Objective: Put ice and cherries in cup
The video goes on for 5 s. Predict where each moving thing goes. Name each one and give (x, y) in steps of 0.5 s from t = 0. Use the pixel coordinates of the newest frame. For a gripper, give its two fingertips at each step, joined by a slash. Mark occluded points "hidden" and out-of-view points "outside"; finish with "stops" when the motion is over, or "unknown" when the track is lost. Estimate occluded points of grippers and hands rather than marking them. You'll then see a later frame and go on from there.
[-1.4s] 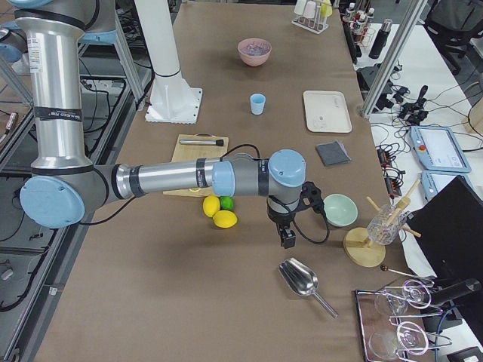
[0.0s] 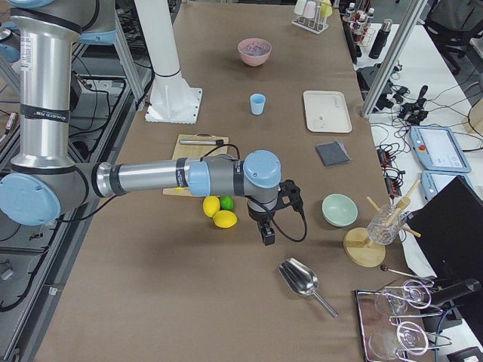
robot's left gripper: outside (268, 1)/(265, 6) (264, 18)/(259, 23) (263, 32)/(258, 38) (259, 41)/(254, 46) (255, 46)/(250, 51) (253, 48)/(249, 53) (254, 49)/(250, 53) stops
robot's right gripper: (257, 215)/(266, 240) (250, 208)/(259, 233) (248, 207)/(257, 232) (248, 208)/(256, 233) (247, 209)/(255, 235) stops

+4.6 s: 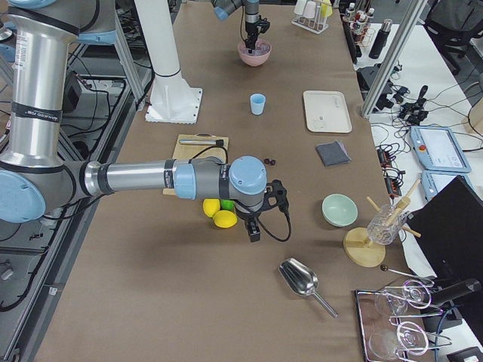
clear ice cube: (251, 51) (251, 48) (252, 47) (256, 54) (256, 75) (255, 92) (256, 94) hidden hidden hidden hidden
robot's left gripper: (252, 51)/(249, 54) (251, 51)/(249, 53) (253, 47)/(251, 48) (257, 56)/(257, 57) (256, 81)/(256, 83) (256, 94)/(255, 96) (258, 91)/(257, 96) (263, 70)/(261, 75) (262, 46)/(258, 52) (259, 41)/(253, 48) (258, 46)/(250, 53)

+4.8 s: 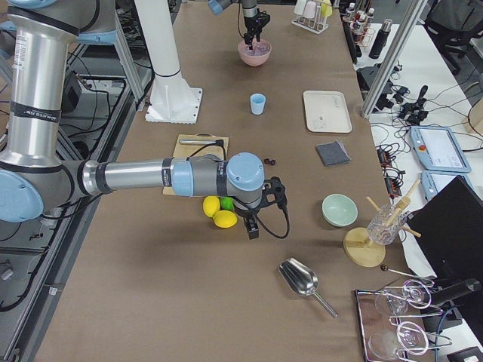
clear ice cube: (260, 53) (260, 53) (260, 53) (260, 53) (260, 53) (260, 53) (259, 53) (259, 55) (259, 56) (259, 66) (259, 78)
robot's left gripper: (258, 44)/(251, 51) (258, 47)/(250, 54) (260, 49)/(252, 56) (263, 52)/(254, 58) (263, 53)/(255, 59) (262, 54)/(256, 59) (260, 54)/(257, 57) (259, 48)/(256, 51) (260, 55)/(258, 57) (257, 75)/(255, 78) (259, 91)/(258, 95)
robot's right gripper: (244, 207)/(252, 233) (244, 207)/(251, 233) (243, 208)/(250, 233) (242, 208)/(249, 234) (241, 208)/(248, 234) (241, 208)/(247, 234) (239, 207)/(246, 233) (237, 201)/(244, 227) (238, 199)/(245, 224) (240, 195)/(247, 220) (242, 182)/(250, 206)

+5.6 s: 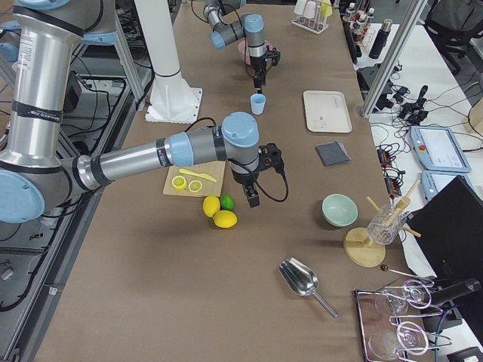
robot's left gripper: (263, 87)/(260, 94) (269, 55)/(264, 62) (267, 41)/(259, 47) (264, 46)/(257, 52) (262, 51)/(256, 56) (260, 53)/(254, 58) (259, 54)/(253, 58) (257, 55)/(254, 57) (257, 51)/(254, 53) (260, 60)/(258, 62) (257, 81)/(256, 83)
robot's right gripper: (244, 180)/(253, 203) (244, 177)/(253, 199) (244, 175)/(253, 197) (245, 174)/(254, 196) (245, 174)/(254, 196) (245, 173)/(254, 195) (245, 173)/(254, 195) (244, 173)/(253, 195) (244, 173)/(253, 195) (248, 168)/(256, 189) (255, 152)/(262, 171)

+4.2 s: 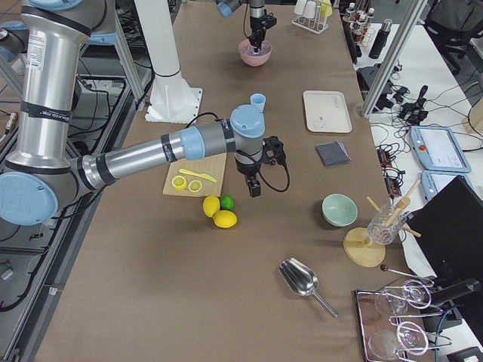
robot's left gripper: (258, 52)/(256, 54) (258, 68)/(256, 70) (258, 88)/(257, 90) (260, 94)/(259, 97) (261, 89)/(258, 96) (261, 83)/(257, 90) stops
robot's right gripper: (245, 172)/(253, 194) (251, 161)/(258, 182) (258, 145)/(264, 164) (261, 142)/(267, 159) (263, 150)/(270, 164) (264, 155)/(268, 162) stops

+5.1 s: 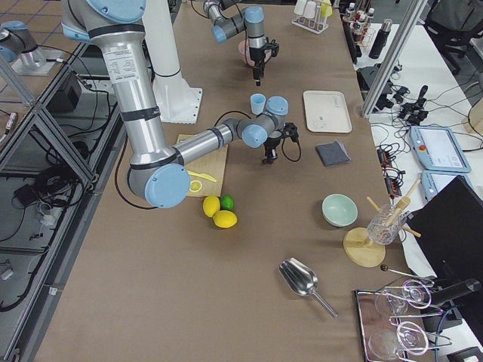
pair of dark red cherries: (267, 161) (268, 149) (269, 135) (269, 105) (265, 99) (262, 96) (260, 94) hidden hidden hidden hidden
robot's left gripper: (261, 80)/(258, 87) (262, 80)/(259, 87) (267, 69)/(262, 76) (276, 48)/(270, 55) (279, 43)/(272, 50) (278, 43)/(271, 49) (278, 43)/(271, 49) (280, 37)/(273, 43) (283, 17)/(278, 25) (275, 4)/(270, 12) outside/(266, 7)
robot's right gripper: (267, 156)/(269, 162) (266, 155)/(266, 156) (270, 130)/(270, 130) (270, 99)/(270, 99) (262, 90)/(262, 90) (259, 90)/(259, 90) (261, 90)/(262, 93) (267, 88)/(268, 101) (278, 123)/(284, 139) (281, 176)/(291, 195) (279, 202)/(290, 224)

